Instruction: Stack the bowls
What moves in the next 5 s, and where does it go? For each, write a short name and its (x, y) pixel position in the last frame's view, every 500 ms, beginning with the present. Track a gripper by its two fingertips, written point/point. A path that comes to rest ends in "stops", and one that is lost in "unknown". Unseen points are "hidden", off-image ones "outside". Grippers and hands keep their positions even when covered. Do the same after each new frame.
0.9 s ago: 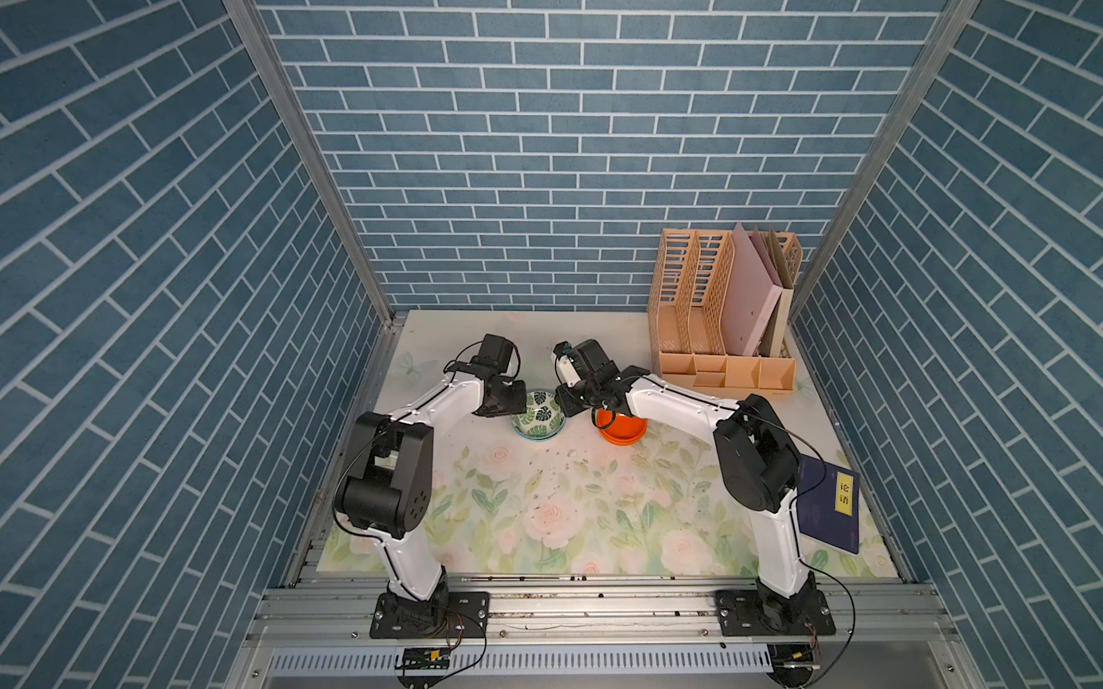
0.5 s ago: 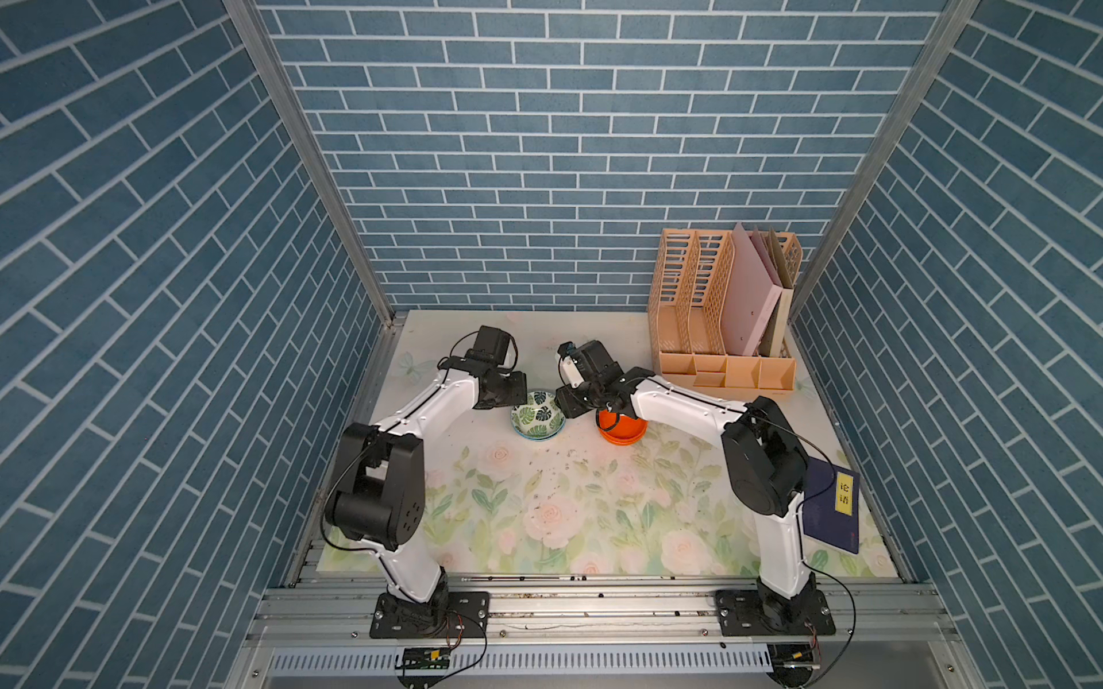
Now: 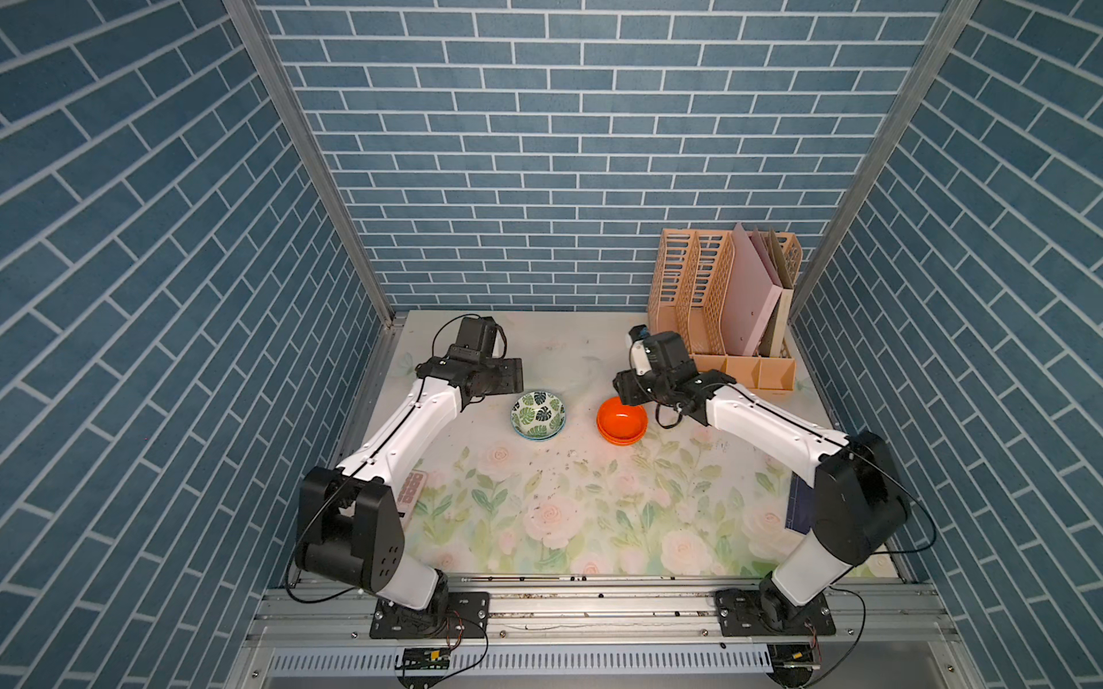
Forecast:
robot's left gripper: (488, 378)/(521, 375) (476, 400)/(518, 397) (432, 395)/(476, 385) (415, 397)/(460, 387) (425, 405)/(469, 397) stops
robot's right gripper: (613, 383)/(637, 377) (659, 416)/(699, 414) (706, 397)/(749, 405) (734, 397)/(778, 406) (733, 405)/(778, 409) (724, 410)/(768, 411) stops

